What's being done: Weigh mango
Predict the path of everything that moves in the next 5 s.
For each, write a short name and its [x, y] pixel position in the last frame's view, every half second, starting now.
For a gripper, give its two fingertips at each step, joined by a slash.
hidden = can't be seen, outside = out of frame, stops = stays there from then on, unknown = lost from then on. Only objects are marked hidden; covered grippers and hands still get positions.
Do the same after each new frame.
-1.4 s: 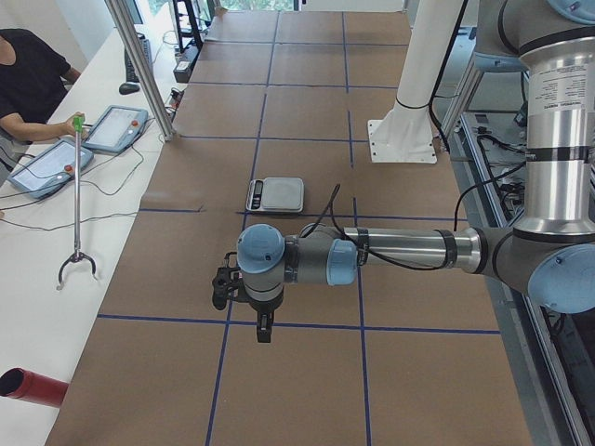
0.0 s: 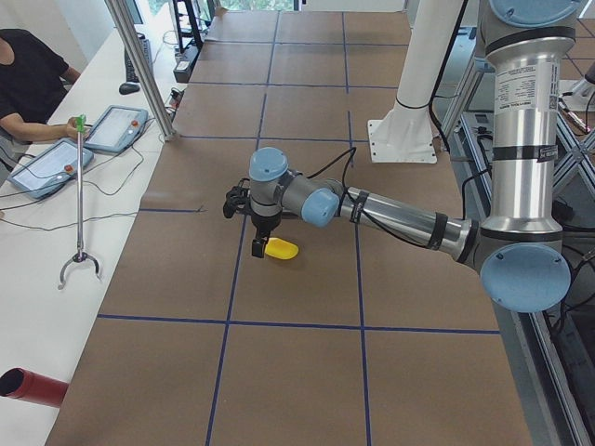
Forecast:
yellow mango: [280, 248] [280, 248] [280, 248] [280, 248] [280, 247] [279, 232] [276, 201] [274, 191] stops
black robot gripper: [258, 256]/[260, 245] [264, 257]/[267, 245] [271, 257]/[274, 244] [273, 257]/[276, 244] [273, 257]/[276, 244] [273, 243]/[274, 232] [271, 212]/[269, 202] [271, 201]/[268, 192] [272, 198]/[268, 189] [264, 199]/[260, 190] [244, 203]/[238, 195]

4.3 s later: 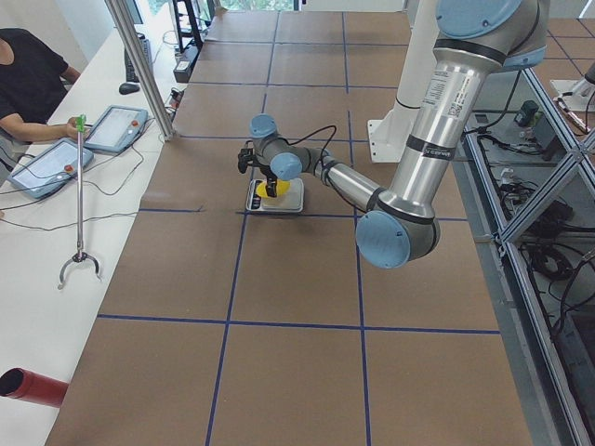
black robot gripper: [272, 197]/[269, 188] [253, 201]/[247, 193] [233, 205]/[226, 198] [226, 238]/[219, 230] [237, 309]/[231, 299] [242, 332]/[237, 321] [245, 336]/[241, 325] [247, 338]/[243, 327] [248, 339]/[244, 328] [251, 340]/[246, 328] [254, 341]/[250, 329]

